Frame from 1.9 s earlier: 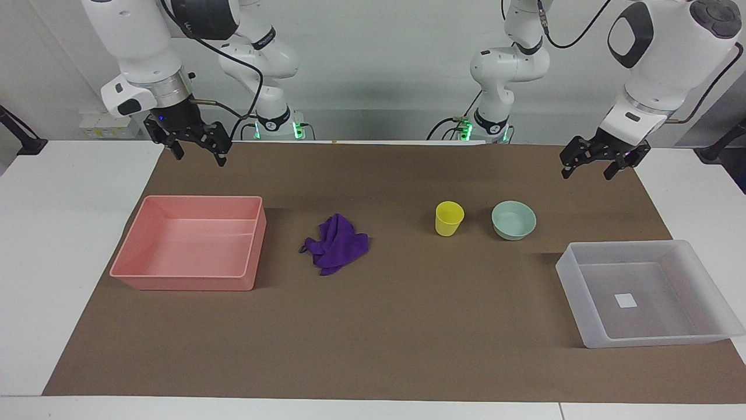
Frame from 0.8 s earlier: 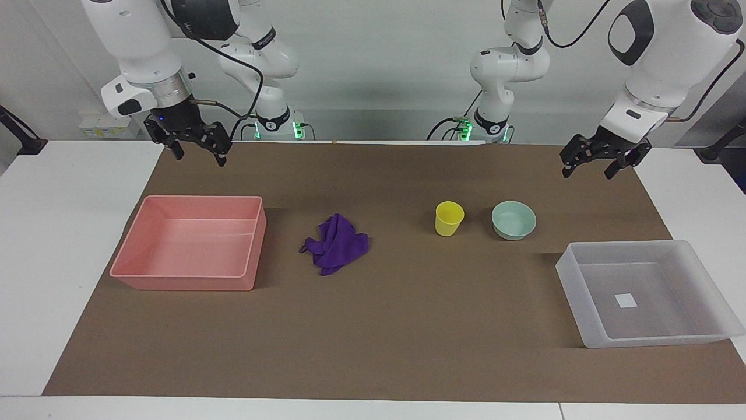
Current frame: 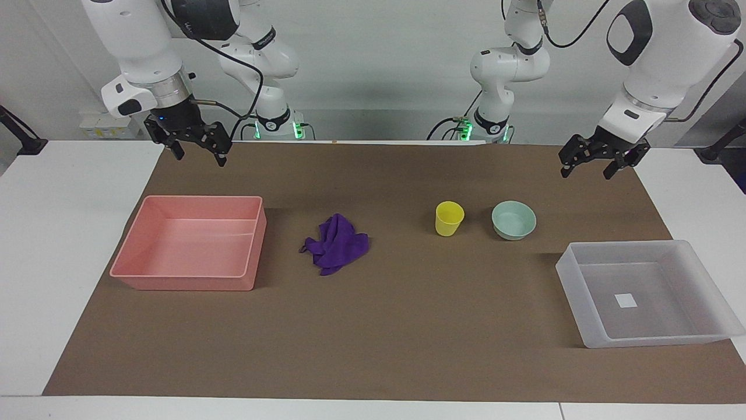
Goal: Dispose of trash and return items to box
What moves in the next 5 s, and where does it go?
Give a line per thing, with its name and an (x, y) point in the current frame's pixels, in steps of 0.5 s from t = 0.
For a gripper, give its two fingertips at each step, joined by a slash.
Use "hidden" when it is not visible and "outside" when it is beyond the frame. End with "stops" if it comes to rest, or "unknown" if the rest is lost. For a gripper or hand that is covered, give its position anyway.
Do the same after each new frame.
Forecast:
purple cloth: (337, 244) (337, 244) (337, 244) (337, 244) (337, 244) (337, 244) (337, 244) (337, 244) (337, 246) (335, 249) (319, 242)
pale green bowl: (513, 219) (513, 219) (513, 219) (513, 219) (513, 219) (509, 217) (519, 208) (571, 215) (607, 263) (612, 287) (611, 289)
robot's left gripper: (567, 174)/(606, 175) (565, 176)/(604, 177) (547, 190)/(583, 191) (533, 198)/(565, 198) (511, 213)/(541, 213) (514, 217)/(527, 218) (531, 211)/(532, 211) (588, 211)/(589, 211) (641, 273)/(642, 273) (627, 286)/(635, 286) (623, 257)/(660, 260)
robot's right gripper: (183, 157)/(222, 163) (183, 157)/(222, 163) (181, 157)/(220, 163) (186, 168)/(225, 173) (249, 215)/(285, 219) (300, 229)/(332, 235) (320, 239)/(351, 244) (319, 238)/(350, 243) (321, 244)/(349, 249) (334, 247)/(337, 248) (317, 236)/(319, 236)

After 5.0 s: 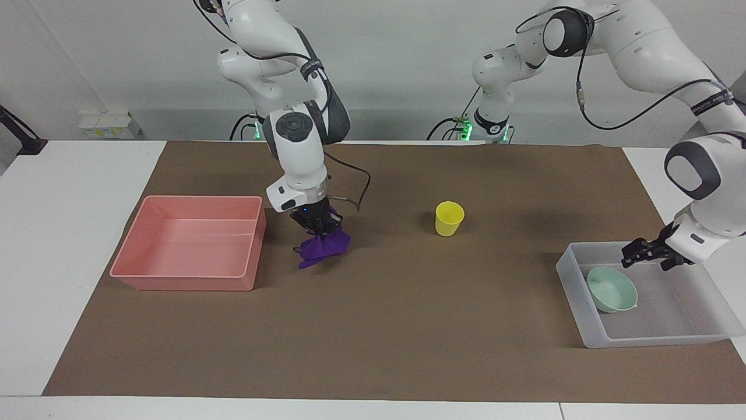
purple cloth: (324, 244) (272, 220) (209, 214) (166, 230) (173, 240) (186, 248) (190, 253) stops
yellow cup: (449, 218) (449, 218) (449, 218) (449, 218) (461, 219) (499, 218) (586, 232) (615, 262) (613, 280) stops
robot's left gripper: (627, 263)/(662, 266) (562, 208)/(596, 219) (470, 201)/(501, 210) (449, 213)/(477, 220) (458, 225)/(462, 225) (505, 224)/(507, 224) (605, 226)/(607, 226) (631, 280)/(632, 280) (627, 283)/(630, 284) (613, 258)/(643, 264) (596, 179)/(639, 186)
robot's right gripper: (320, 238)/(322, 238) (266, 216)/(268, 216) (200, 208)/(202, 208) (154, 225)/(156, 226) (158, 238)/(160, 239) (179, 241)/(181, 242) (160, 228)/(186, 235) (158, 181)/(194, 191) (182, 162)/(220, 171) (184, 162)/(222, 171) (190, 163)/(229, 171)

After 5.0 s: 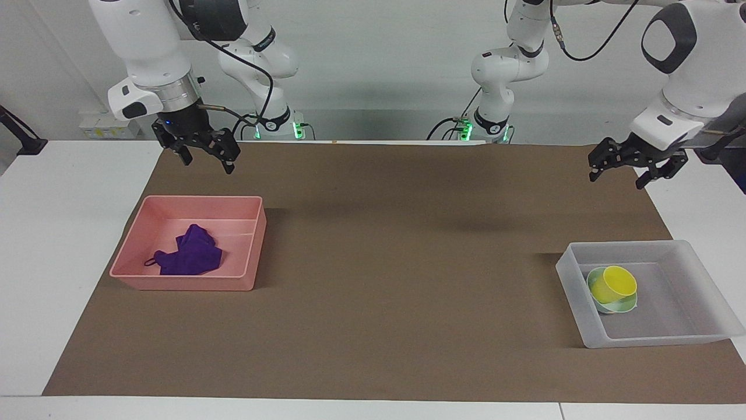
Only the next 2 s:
robot's left gripper: (594, 177)/(637, 183) (572, 166)/(613, 174) (570, 162)/(611, 169) stops

